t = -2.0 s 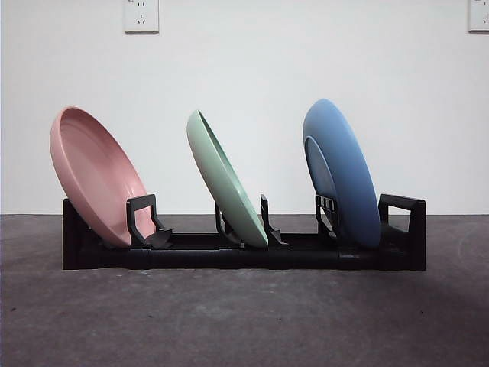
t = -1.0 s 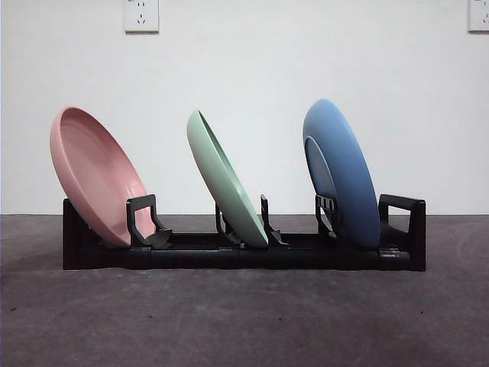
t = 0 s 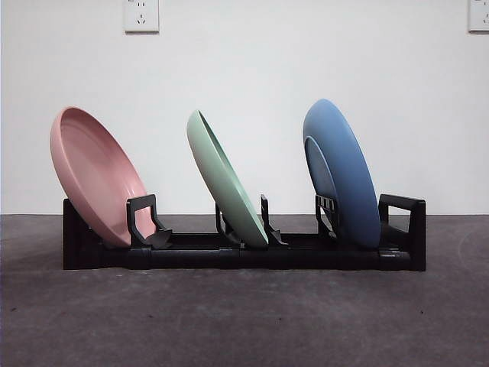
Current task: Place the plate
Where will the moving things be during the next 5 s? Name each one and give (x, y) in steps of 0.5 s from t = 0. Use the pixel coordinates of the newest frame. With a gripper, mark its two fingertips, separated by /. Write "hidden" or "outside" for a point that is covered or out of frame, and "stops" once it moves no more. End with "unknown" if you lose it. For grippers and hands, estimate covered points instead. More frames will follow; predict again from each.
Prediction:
blue plate: (342, 174) (342, 174) (342, 174) (341, 148) (370, 101) (441, 81) (360, 187) (274, 288) (248, 308) stops
left gripper: outside outside outside outside outside outside outside outside outside (6, 48)/(26, 50) (37, 99)/(82, 105)
right gripper: outside (411, 35)/(457, 67) (320, 85)/(355, 108) (315, 80)/(325, 81) (313, 39)/(323, 39) outside (289, 167)/(302, 162) (209, 308)/(223, 296) (126, 339)/(164, 307) outside outside

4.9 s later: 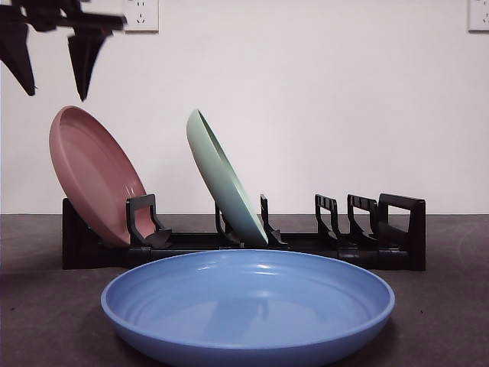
pink plate: (102, 177) (101, 175) (79, 99) (79, 35) (38, 133) (189, 200) (238, 280) (245, 292) stops
left gripper: (32, 95)/(83, 100) (57, 115)/(76, 120) (29, 40)/(41, 48) outside outside (78, 179)/(92, 175) (112, 250)/(124, 245) (80, 258)/(145, 242) outside outside outside

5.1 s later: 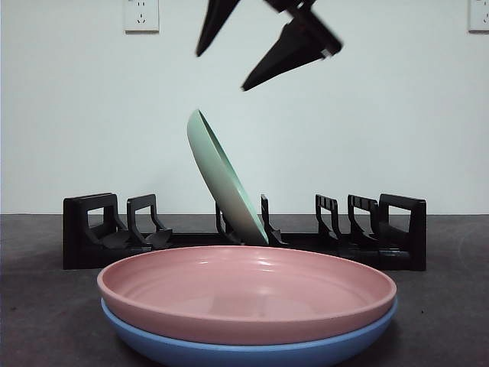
blue plate: (248, 308) (248, 308) (248, 308) (248, 308) (248, 308) (248, 308) (249, 308) (254, 317) stops
pink plate: (247, 294) (247, 294) (247, 294) (247, 294) (247, 294) (247, 294) (247, 295) (251, 303) stops
green plate: (226, 180) (226, 180) (227, 176) (244, 66) (252, 61) (259, 91) (245, 246) (250, 279) (251, 285) stops
right gripper: (198, 56)/(243, 89) (168, 90)/(204, 112) (183, 128)/(198, 125) outside outside (208, 71)/(220, 65) (191, 269)/(201, 259) (156, 295)/(180, 271) (148, 67)/(189, 71) (370, 16)/(400, 20) (440, 17)/(469, 2)

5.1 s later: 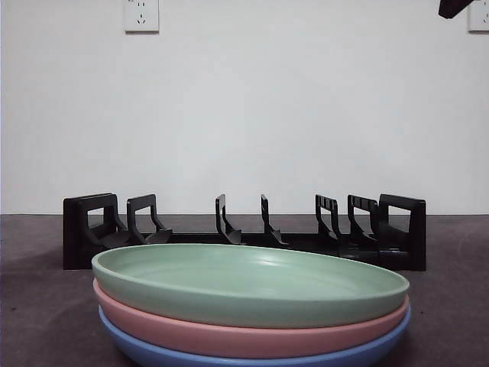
right gripper: (445, 17)/(474, 0) (431, 8)/(462, 0) (429, 7)/(461, 0) (426, 2)/(457, 0) (467, 17)/(484, 5) outside outside outside outside outside outside

